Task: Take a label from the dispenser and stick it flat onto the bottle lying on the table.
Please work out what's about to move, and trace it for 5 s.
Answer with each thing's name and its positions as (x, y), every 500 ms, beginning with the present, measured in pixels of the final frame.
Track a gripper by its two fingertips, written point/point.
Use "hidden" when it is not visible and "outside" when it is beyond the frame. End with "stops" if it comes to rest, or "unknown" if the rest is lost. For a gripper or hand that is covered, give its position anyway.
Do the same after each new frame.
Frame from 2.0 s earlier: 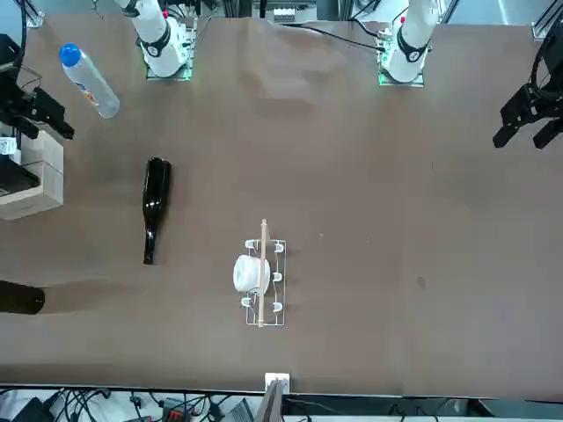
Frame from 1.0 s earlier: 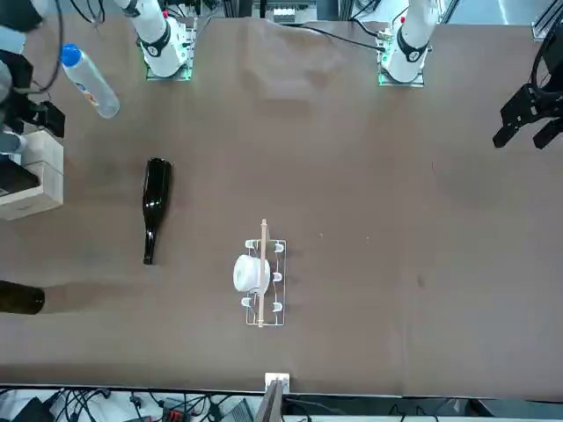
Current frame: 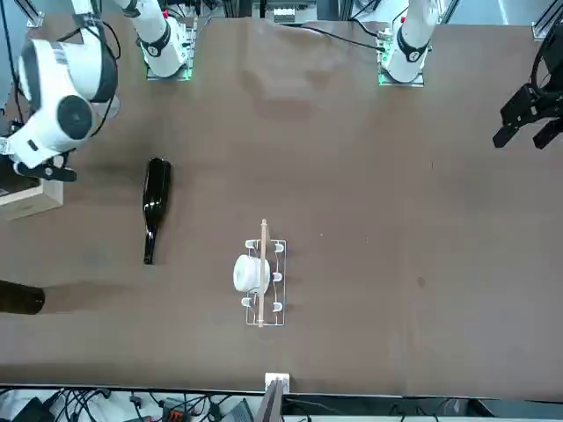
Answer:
left gripper: (32, 139)/(12, 130) (15, 146)/(12, 139) (9, 147)/(6, 140) (6, 148)/(3, 142) (5, 148)/(3, 142) (4, 147)/(3, 142) (4, 146)/(3, 142) (3, 146)/(2, 142) stops

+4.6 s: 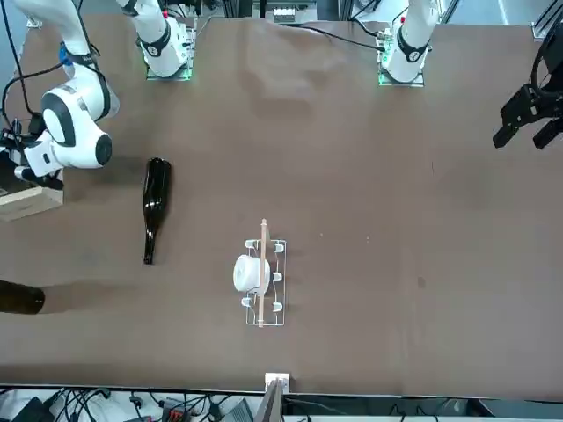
left gripper: (2, 144)/(1, 142) (2, 141)/(1, 138) (2, 137)/(1, 134) (2, 127)/(1, 125) (2, 120)/(1, 117) (15, 131)/(13, 129) (61, 151)/(59, 149) (123, 172)/(121, 170) (136, 174)/(134, 173) (149, 177)/(147, 175) (159, 179)/(157, 177)

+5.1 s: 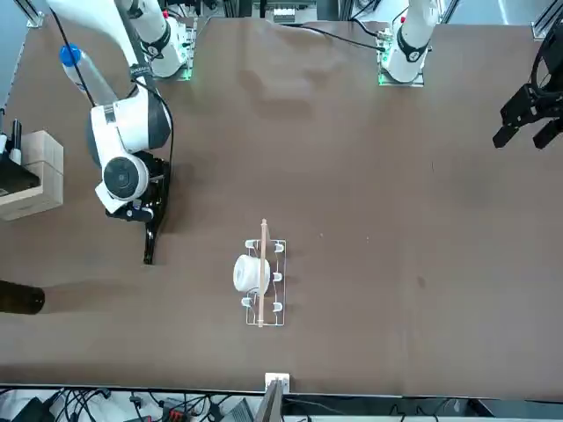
white printed label: (157, 178) (157, 181) (158, 183) (158, 183) (159, 183) (160, 185) (161, 186) stops
left gripper: (159, 179)/(157, 178) (160, 182)/(158, 180) (161, 184)/(159, 182) (161, 184)/(160, 182) (162, 184)/(161, 182) (163, 185)/(161, 184) (164, 187)/(162, 185) stops

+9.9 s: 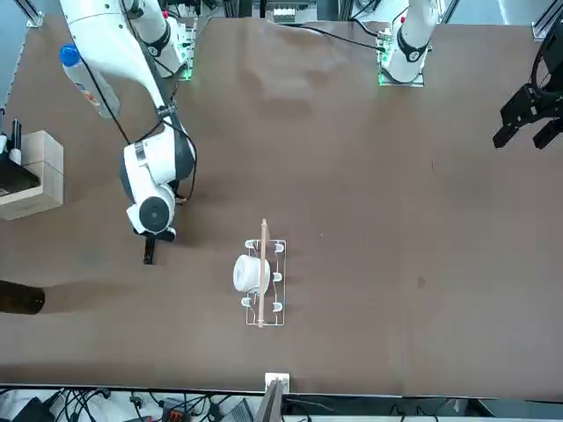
left gripper: (167, 193)/(165, 191) (169, 193)/(166, 191) (171, 193)/(168, 191) (171, 193)/(168, 191) (171, 193)/(168, 191) (171, 193)/(169, 191) (173, 194)/(170, 192) (164, 194)/(162, 196) (144, 193)/(143, 203) (104, 168)/(101, 177) (87, 167)/(51, 170)

